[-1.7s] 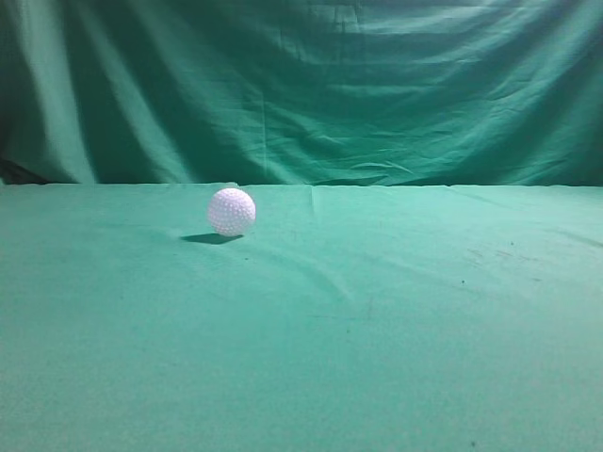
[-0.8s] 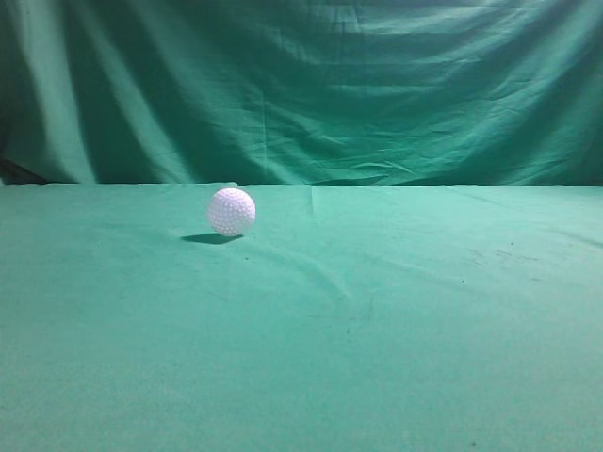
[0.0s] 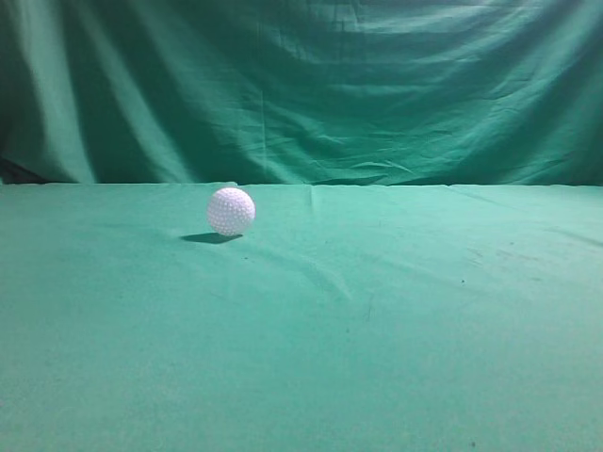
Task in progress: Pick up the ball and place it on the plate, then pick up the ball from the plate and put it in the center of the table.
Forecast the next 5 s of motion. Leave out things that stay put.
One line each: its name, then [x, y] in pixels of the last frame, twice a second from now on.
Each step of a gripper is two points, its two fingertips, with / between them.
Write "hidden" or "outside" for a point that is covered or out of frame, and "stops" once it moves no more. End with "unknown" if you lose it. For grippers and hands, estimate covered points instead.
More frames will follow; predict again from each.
left gripper: outside outside outside outside [217, 139]/[254, 139] [198, 195]/[274, 205] [188, 217]/[256, 226] [195, 220]/[240, 227] outside outside outside

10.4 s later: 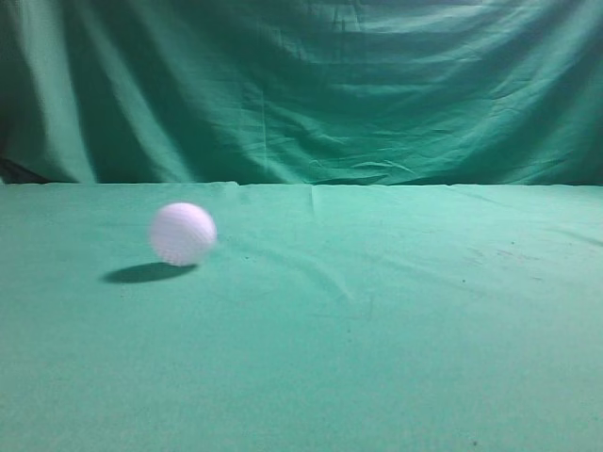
white dimpled ball: [182, 234] [359, 246] [525, 253] [601, 254] [601, 257] [596, 255] [594, 254] [594, 249] [470, 90] [331, 134] [270, 176]
right gripper: outside outside outside outside [599, 180]/[601, 174] [579, 251]/[601, 240] [552, 275]/[601, 258] [567, 284]/[599, 269] [441, 116]/[489, 119] [306, 159]/[353, 159] [247, 194]/[302, 190]

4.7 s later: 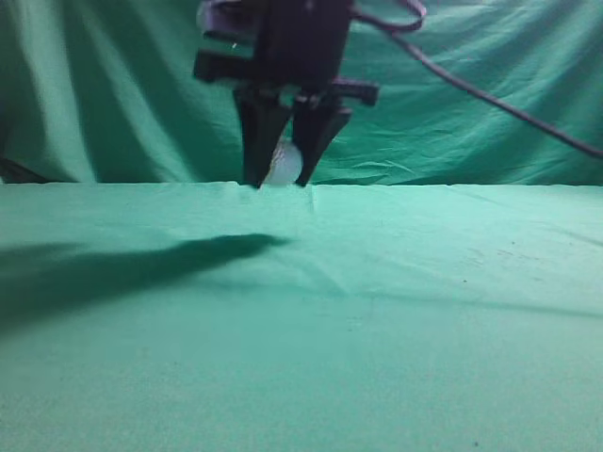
white dimpled ball: [280, 164] [265, 182] [250, 201] [245, 209] stops
right gripper: [257, 189]/[302, 186] [241, 197]/[301, 193] [224, 205]/[300, 199] outside outside outside outside outside outside outside outside

